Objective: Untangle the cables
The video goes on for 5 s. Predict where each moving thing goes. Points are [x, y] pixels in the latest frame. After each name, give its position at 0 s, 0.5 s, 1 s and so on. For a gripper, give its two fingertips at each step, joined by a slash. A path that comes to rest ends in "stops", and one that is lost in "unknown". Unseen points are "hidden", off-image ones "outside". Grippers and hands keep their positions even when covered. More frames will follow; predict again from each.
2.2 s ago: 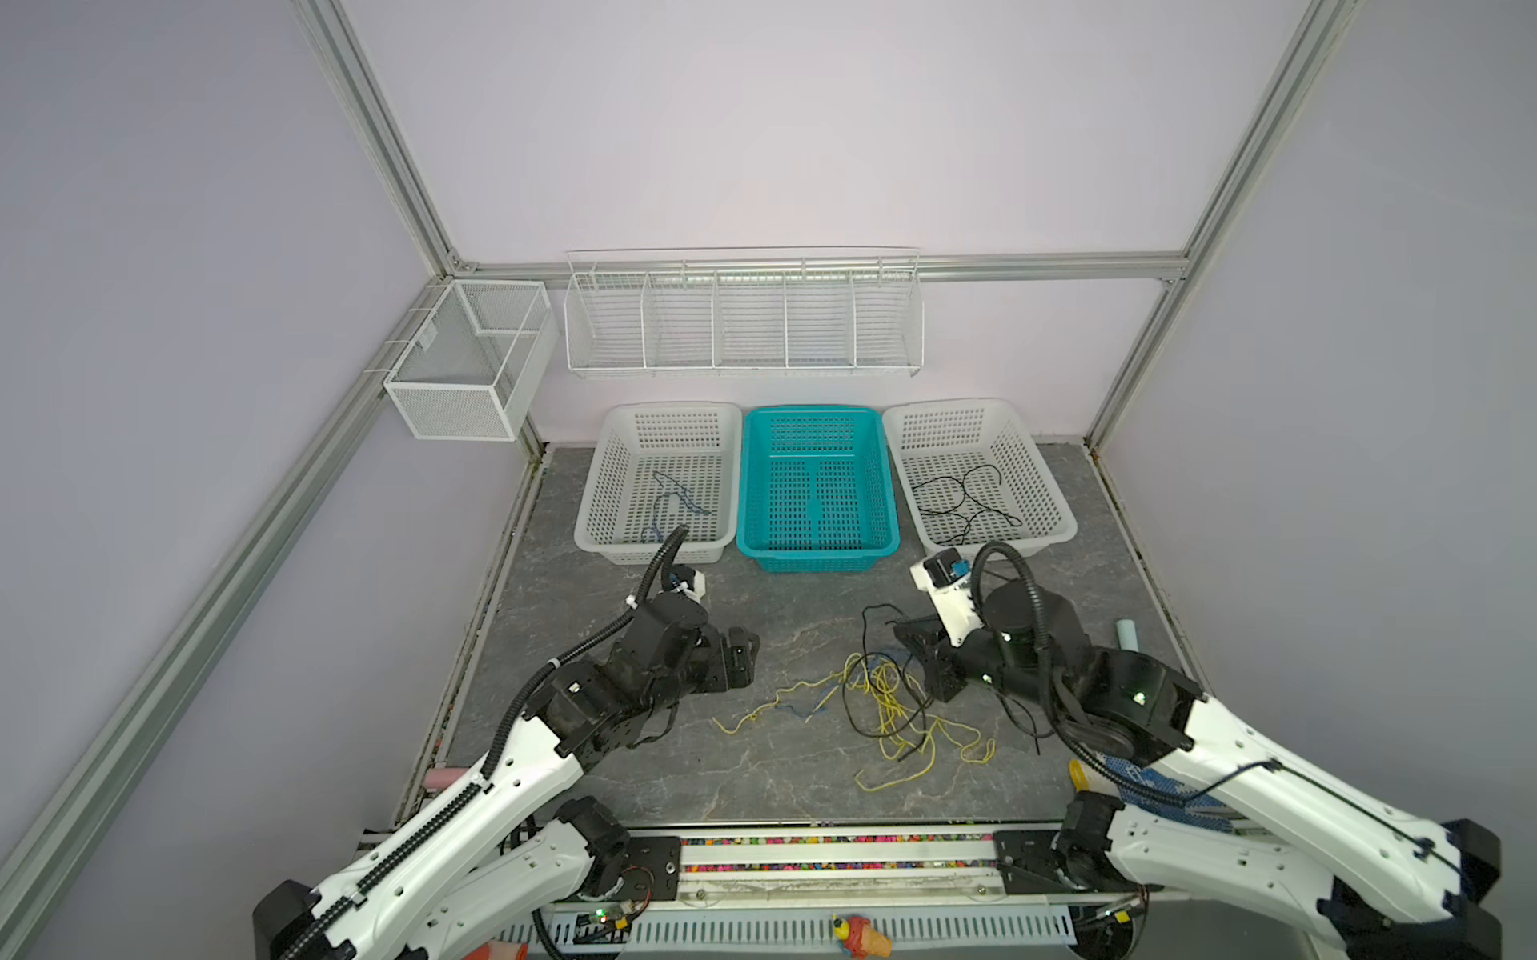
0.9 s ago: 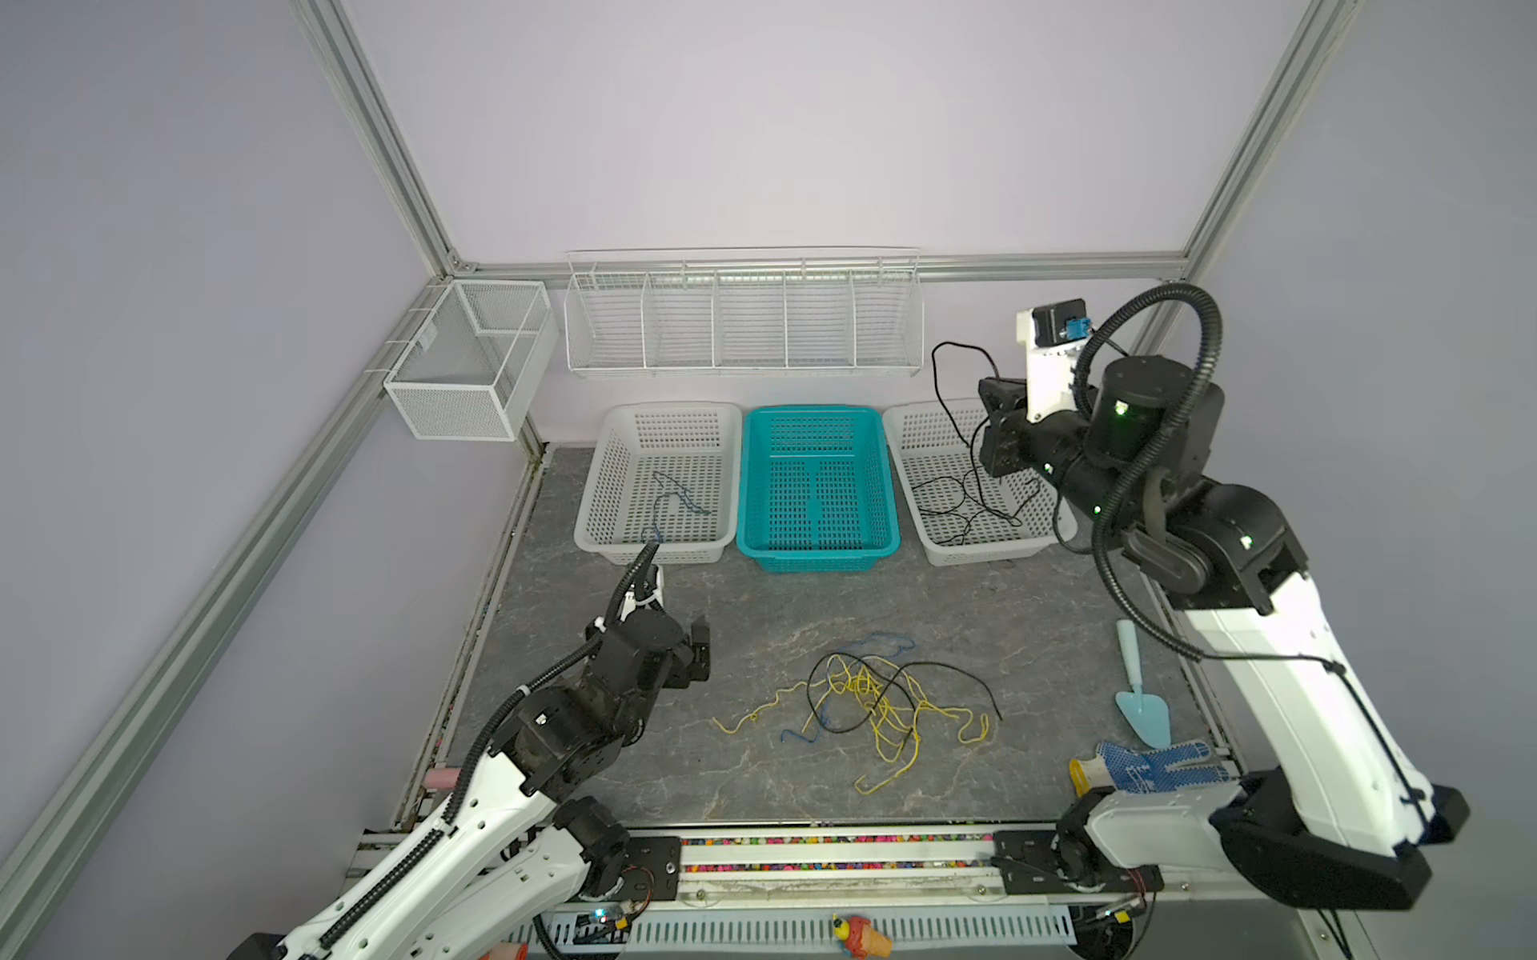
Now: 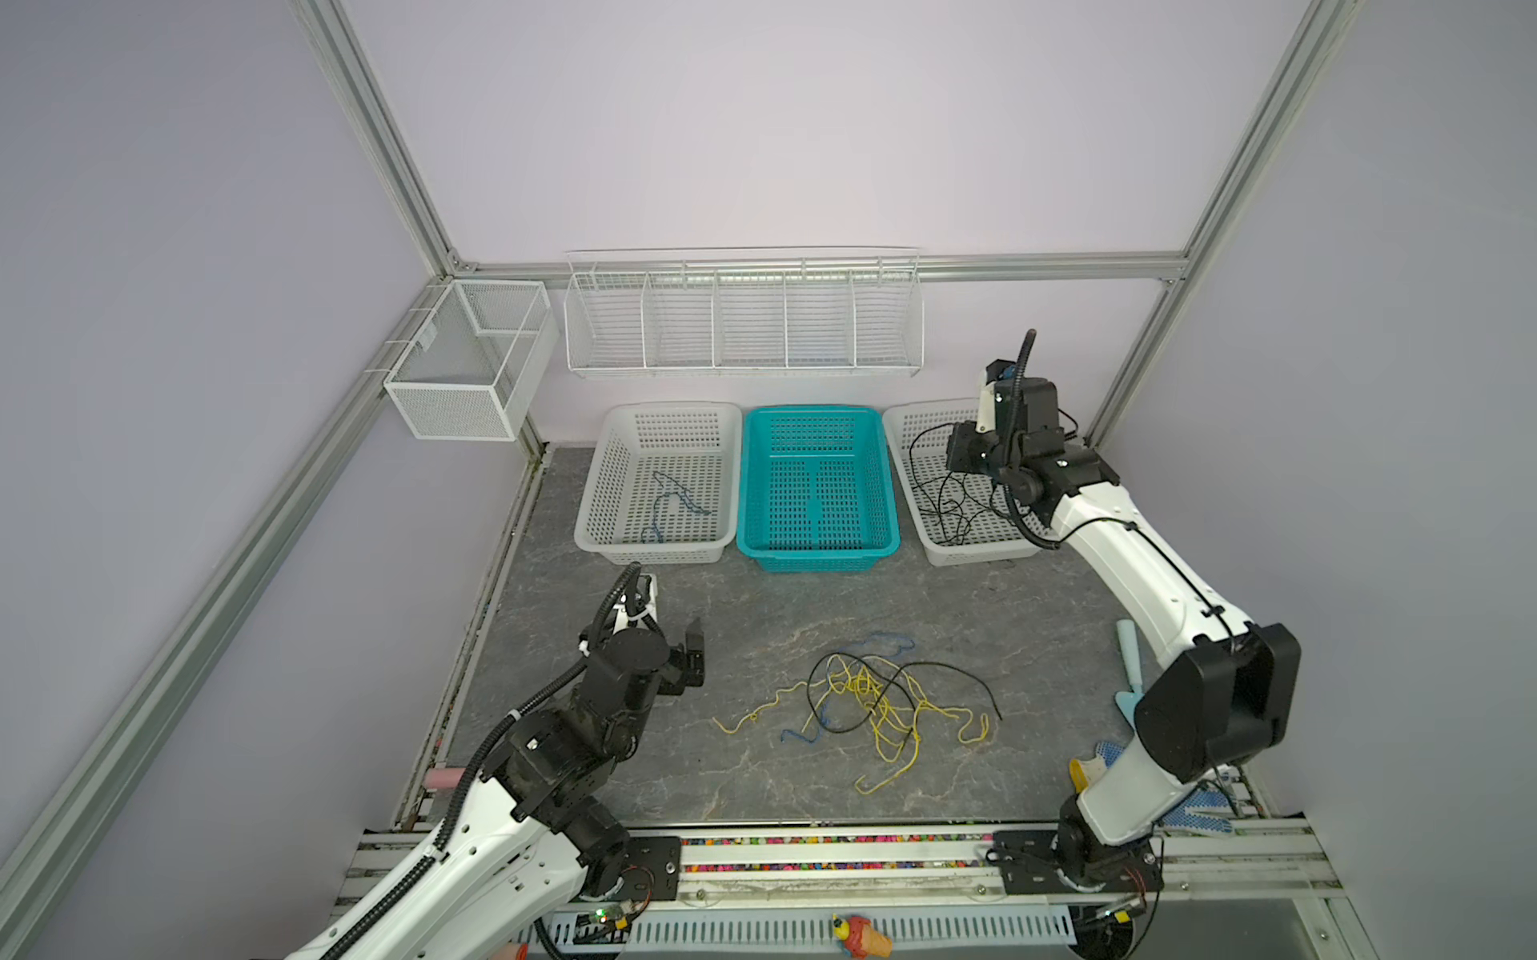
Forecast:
long black cable: [889, 689] [889, 689] [889, 689] [889, 689] [889, 689] [887, 687] [881, 676] [880, 637] [919, 545] [953, 489] [968, 471]
left gripper: [699, 619]/[699, 662] [728, 641]/[723, 679] [743, 653]/[735, 692] stops
right gripper: [951, 439]/[951, 451] [949, 456]/[946, 482] [881, 617]/[901, 643] [838, 729]/[860, 749] [827, 744]/[847, 760] [823, 742]/[834, 752] [830, 721]/[839, 731] [845, 635]/[851, 645] [909, 501]/[914, 511] [953, 422]/[956, 432] [964, 380]/[965, 391]

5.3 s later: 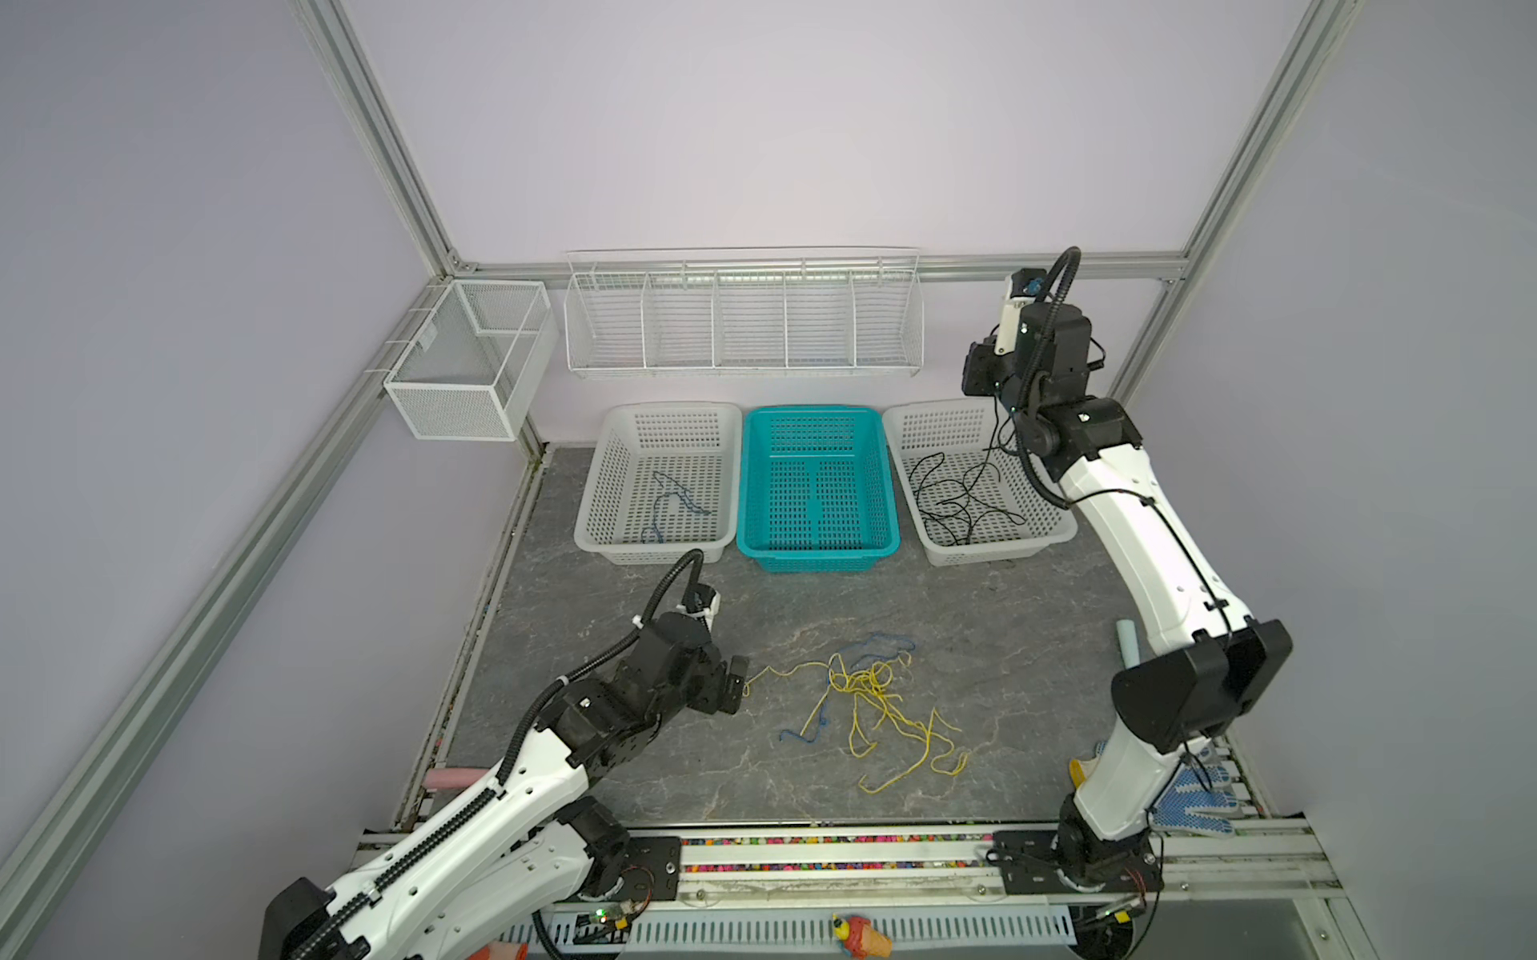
long black cable: [977, 461] [953, 487] stops
long blue cable: [843, 691] [843, 691] [843, 691] [843, 691] [843, 691] [843, 691] [843, 691] [843, 691] [842, 690] [838, 686] [843, 655]
left gripper: [747, 658]/[740, 696] [747, 658]/[740, 696] [747, 658]/[740, 696] [752, 655]/[745, 694] [784, 660]/[776, 694] [814, 670]/[805, 700] [836, 670]/[826, 697] [854, 666]/[845, 689] [861, 661]/[854, 682] [855, 665]/[848, 686] [831, 631]/[826, 660]
right gripper: [970, 355]/[970, 367] [934, 420]/[934, 432] [922, 451]/[925, 475] [937, 473]/[939, 502] [903, 602]/[926, 633] [902, 642]/[929, 674] [894, 653]/[920, 684] [888, 659]/[912, 690] [893, 653]/[917, 687] [893, 653]/[917, 689] [881, 665]/[903, 698]

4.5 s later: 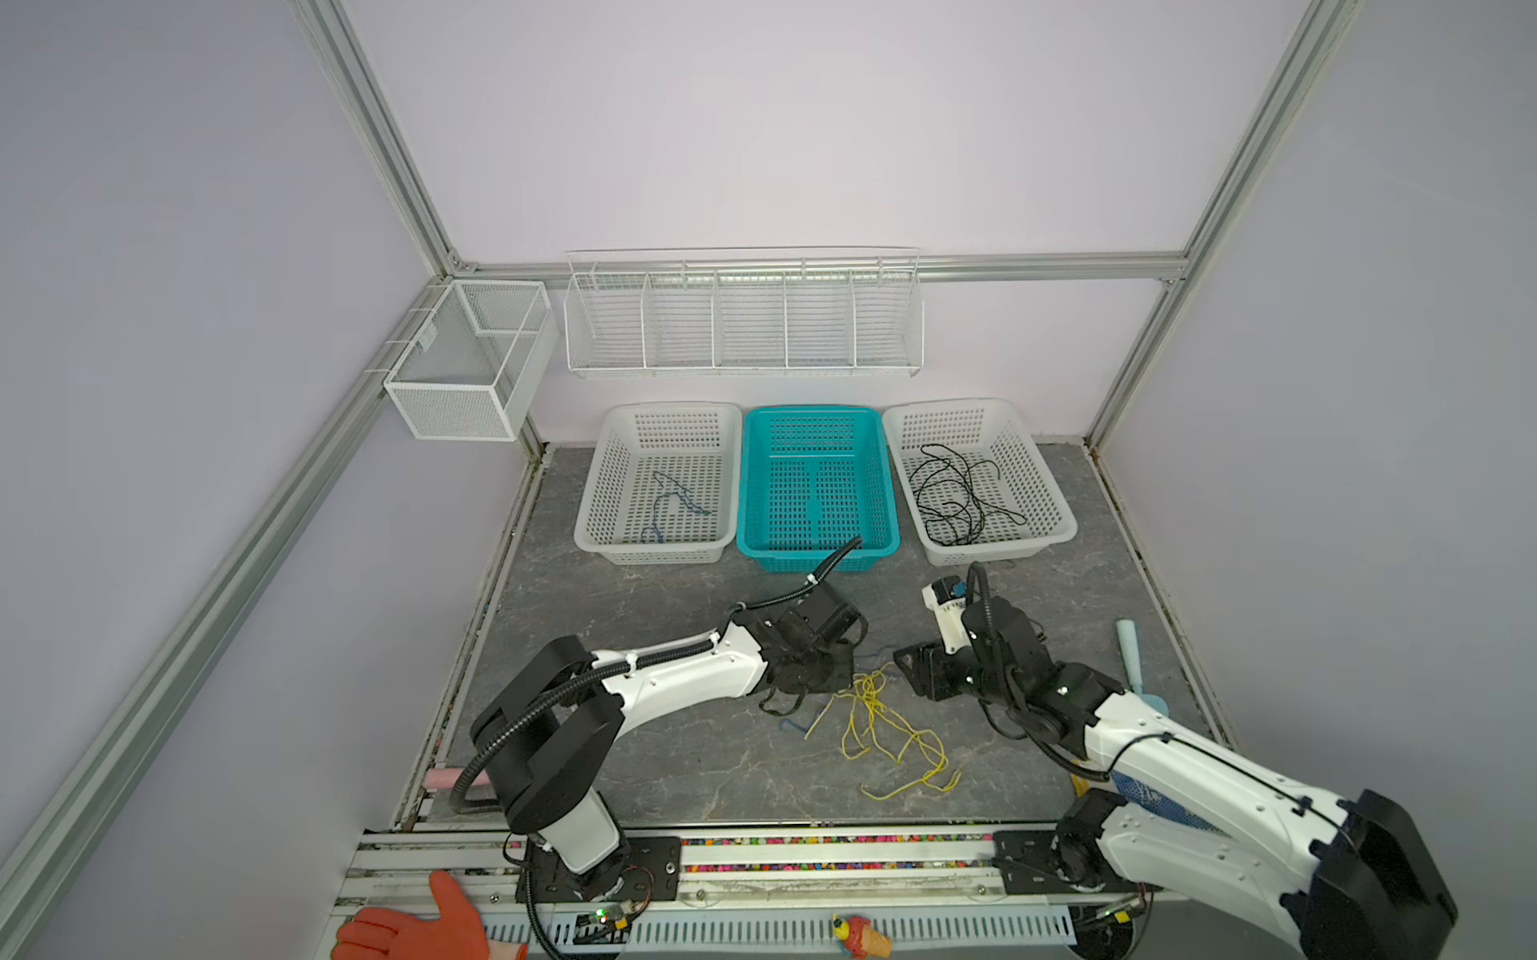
short yellow cable: [872, 698] [865, 686] [855, 684] [846, 681] [837, 678] [834, 671] [841, 658] [867, 636] [893, 614] [858, 548] [819, 502]
short yellow cable: [862, 691] [857, 658] [844, 651] [830, 644] [819, 638] [817, 636] [807, 631] [794, 634] [780, 636] [771, 642] [764, 643]
long yellow cable: [884, 739] [872, 720] [867, 716] [861, 711] [857, 708] [855, 708] [843, 708] stops
long blue cable: [838, 686] [843, 655] [840, 653] [838, 650] [834, 648] [826, 650] [812, 667] [797, 671] [783, 674] [797, 663] [792, 660]
left gripper: [855, 665]/[848, 686] [831, 631]/[826, 660] [817, 629]/[810, 659] [803, 628]/[794, 658] [793, 626]/[781, 656] [794, 626]/[784, 648] [780, 631]/[773, 641] [771, 631]/[765, 641] [761, 631]/[757, 641] [751, 640]/[746, 649] [742, 646]/[737, 655]
right gripper: [893, 653]/[917, 689] [881, 665]/[903, 698] [871, 659]/[895, 693] [861, 653]/[888, 688] [852, 647]/[878, 681] [849, 644]/[864, 664] [860, 629]/[865, 638] [885, 614]/[890, 624] [910, 600]/[915, 610] [874, 532]/[878, 542] [833, 482]/[836, 494]

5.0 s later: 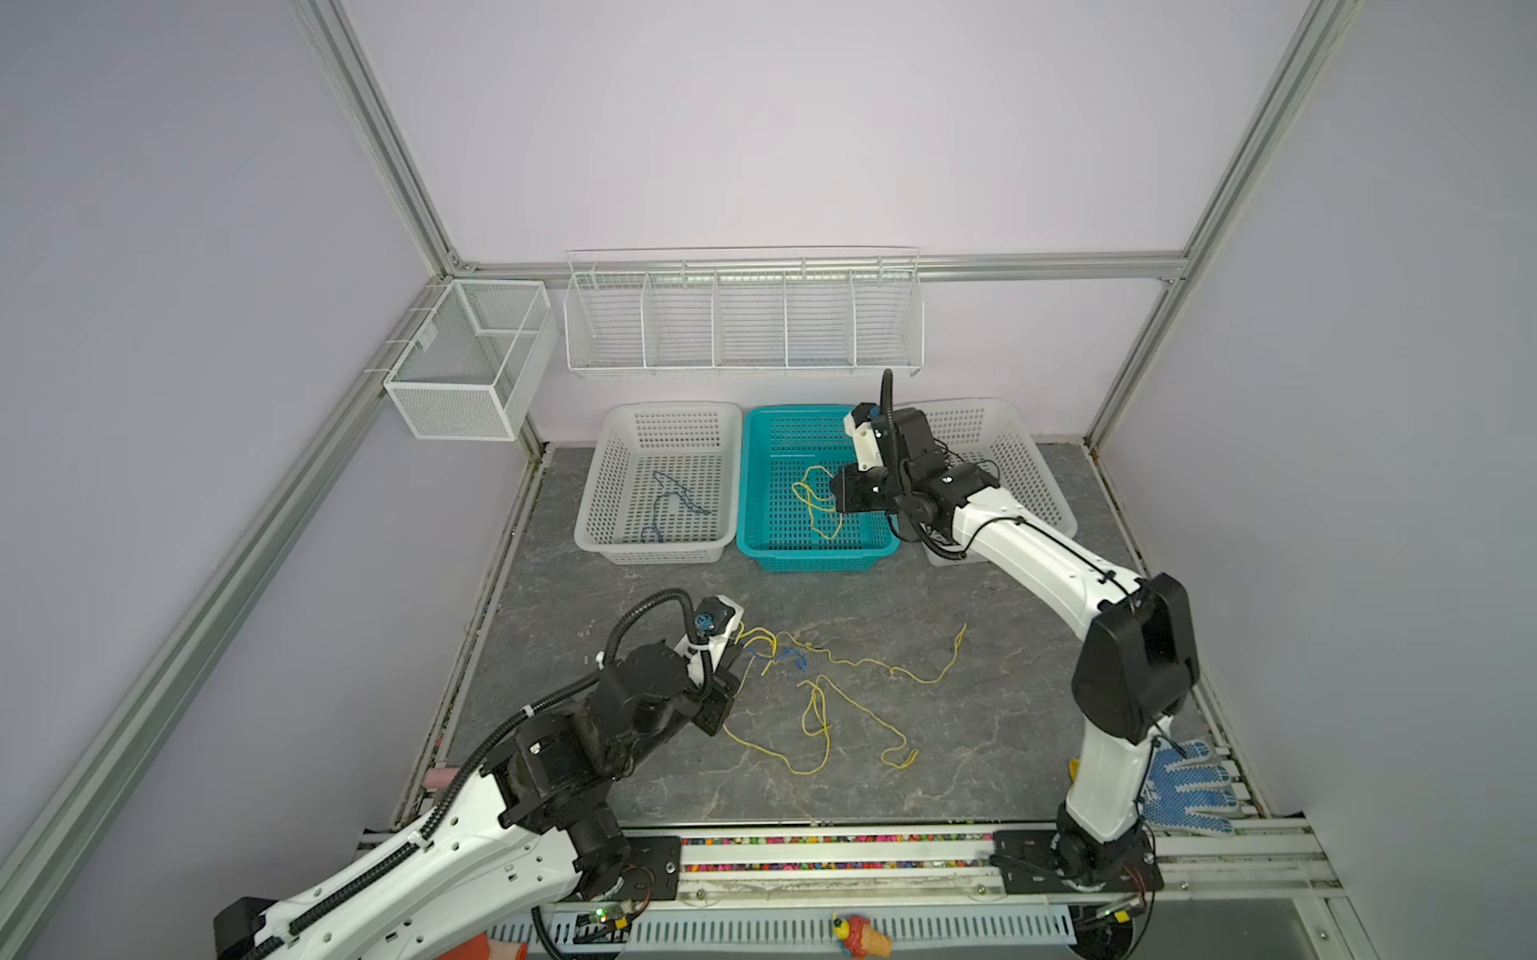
short yellow cable: [764, 643] [756, 643] [752, 643] [752, 641] [750, 641] [751, 643] [754, 646] [723, 631] [663, 626] [650, 620] [679, 615]
long blue cable: [792, 660] [783, 660] [776, 662] [770, 666] [765, 667] [761, 668] [757, 670] [740, 679] [725, 685] [728, 667] [783, 620]
left gripper: [742, 646]/[737, 655] [735, 644]/[730, 654] [730, 643]/[725, 653] [730, 643]/[725, 653] [730, 643]/[725, 653] [730, 642]/[725, 652] [730, 641]/[725, 650] [701, 626]/[696, 636] [622, 619]/[617, 629] [611, 616]/[606, 626] [640, 610]/[635, 619]
right gripper: [833, 482]/[836, 494] [820, 550]/[840, 574] [799, 616]/[832, 647] [768, 679]/[805, 710] [767, 670]/[790, 697] [777, 671]/[793, 693] [788, 679]/[800, 696] [768, 744]/[790, 768] [803, 734]/[812, 746] [815, 698]/[822, 708] [881, 607]/[886, 617]

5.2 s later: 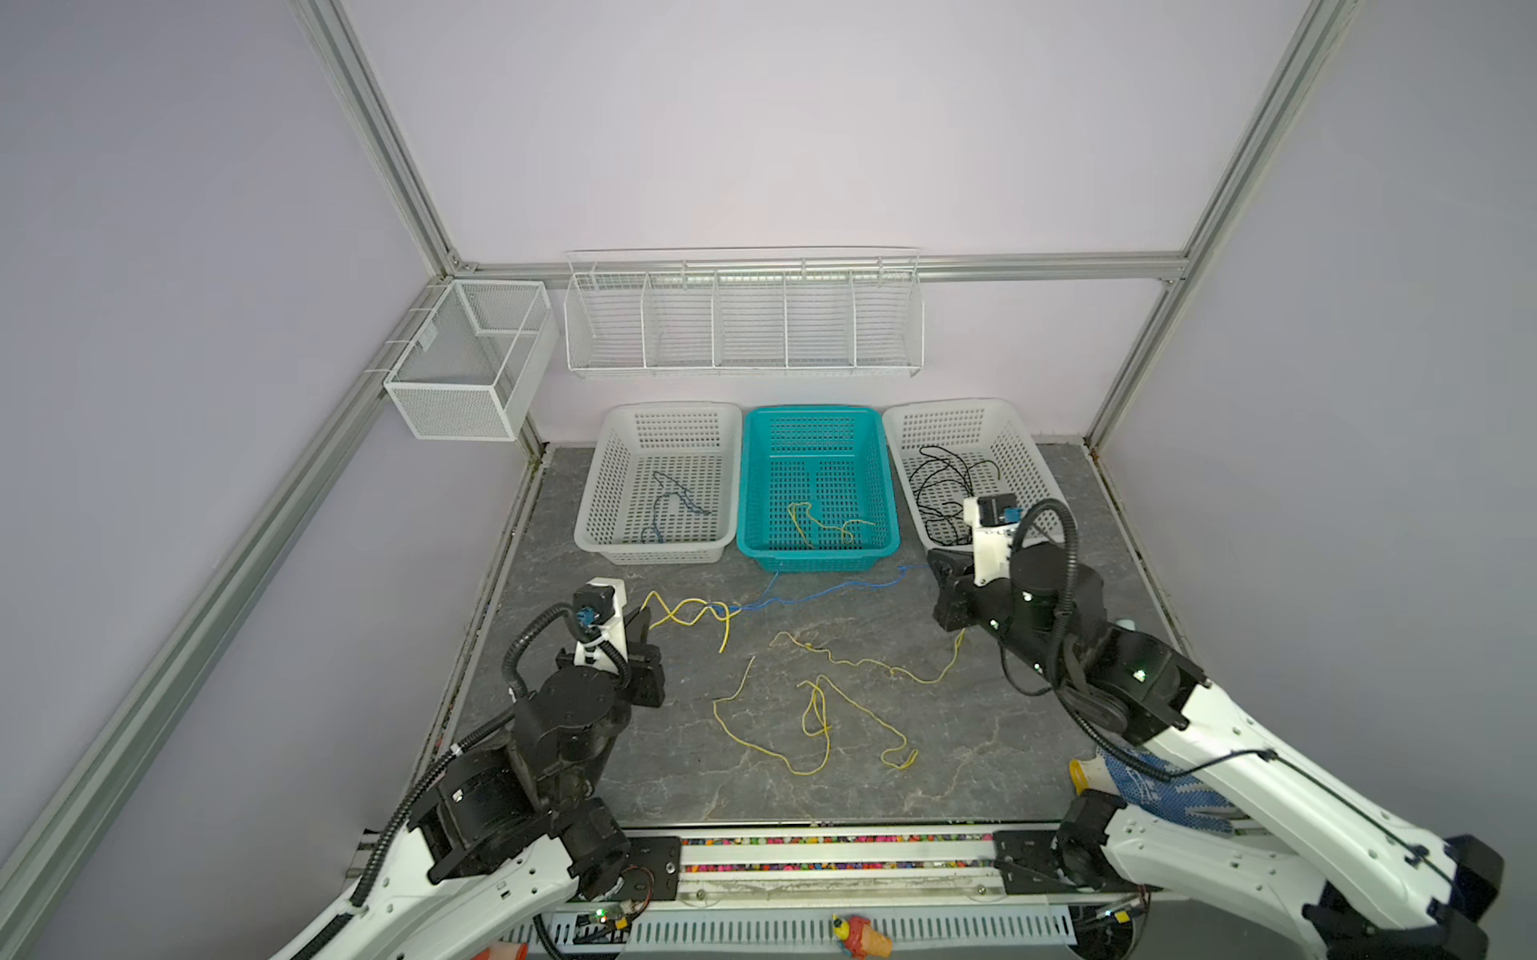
short yellow cable: [689, 617] [675, 600] [680, 603] [685, 605] [690, 608] [692, 610] [692, 610] [692, 610] [692, 610] [698, 607] [741, 579]
long blue cable: [816, 595] [949, 564] [859, 537] [770, 509] [694, 491] [672, 505] [656, 509] [636, 509] stops
left gripper: [648, 610]/[644, 619] [634, 605]/[629, 614] [638, 607]/[634, 616] [643, 608]/[638, 618] [646, 610]/[642, 619] [648, 610]/[644, 619] [648, 610]/[644, 619] [648, 610]/[644, 619] [648, 610]/[644, 619] [657, 607]/[652, 616] [709, 578]/[704, 587]
right gripper: [927, 552]/[932, 562] [1057, 559]/[1059, 569] [963, 518]/[966, 528] [870, 477]/[872, 487] [780, 449]/[783, 458] [715, 477]/[720, 484] [693, 506]/[701, 515] [686, 525]/[699, 540] [689, 508]/[704, 530] [737, 462]/[752, 497] [865, 527]/[881, 571]

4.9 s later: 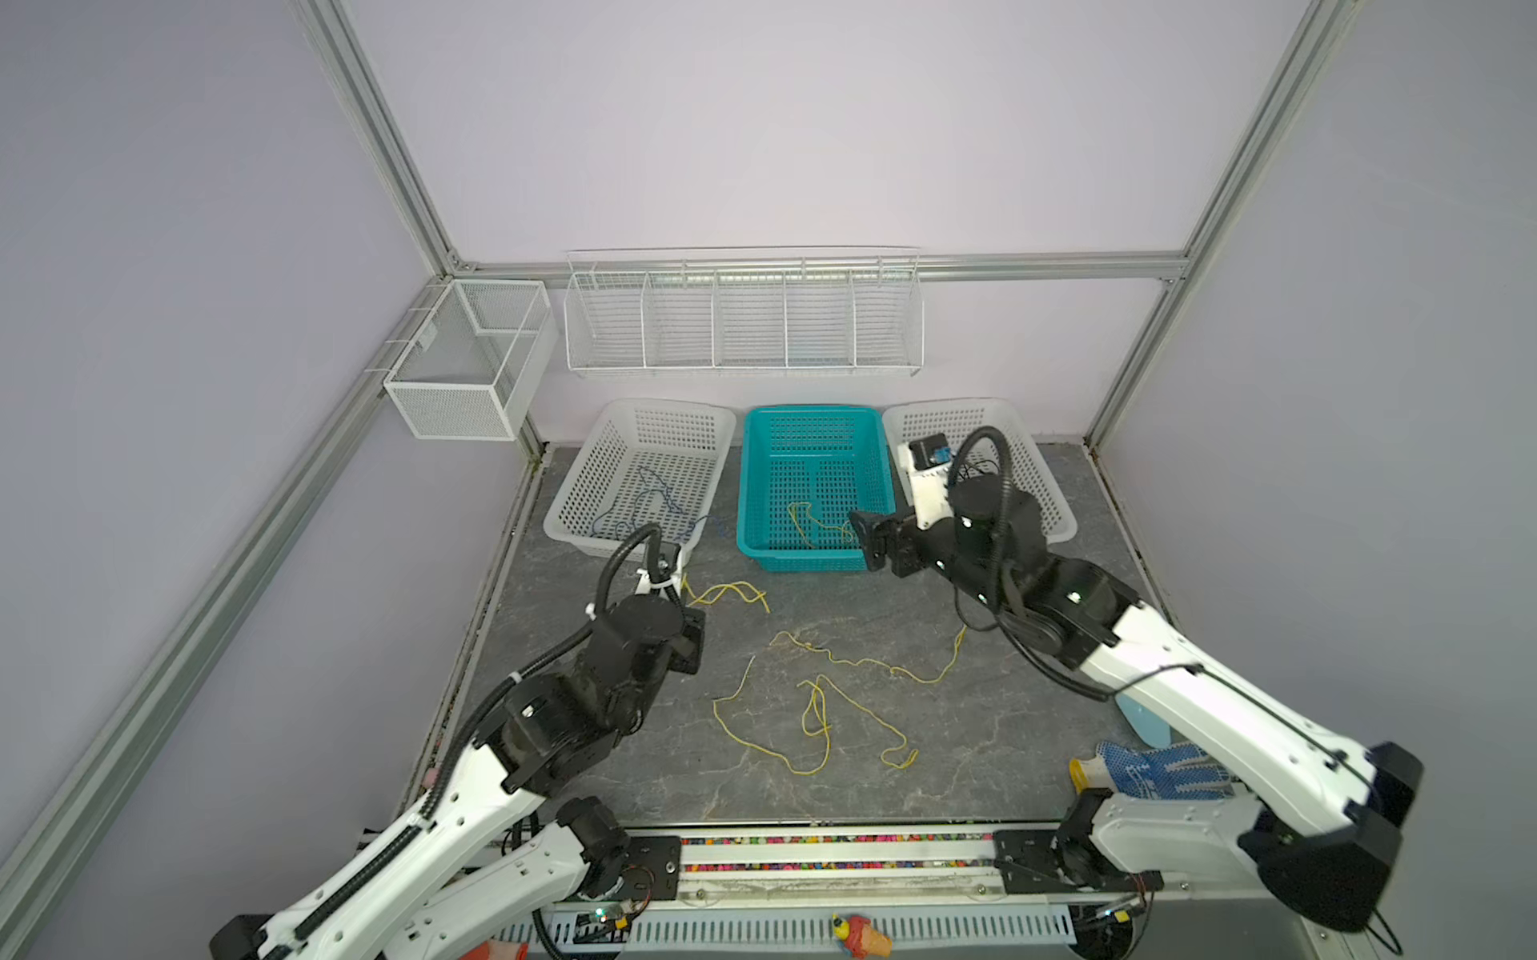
short yellow cable: [725, 595] [806, 515] [829, 495] [813, 517] stops
left gripper: [689, 595]/[684, 605] [790, 508]/[784, 516] [827, 482]/[817, 488] [820, 498]/[805, 501] [781, 519]/[764, 526] [751, 530]/[734, 541] [748, 524]/[732, 536] [745, 517]/[730, 531] [738, 512]/[724, 527] [703, 502]/[691, 521] [675, 494]/[665, 516]
right gripper: [850, 514]/[867, 557] [926, 579]/[939, 629] [953, 613]/[965, 665] [949, 626]/[961, 677] stops

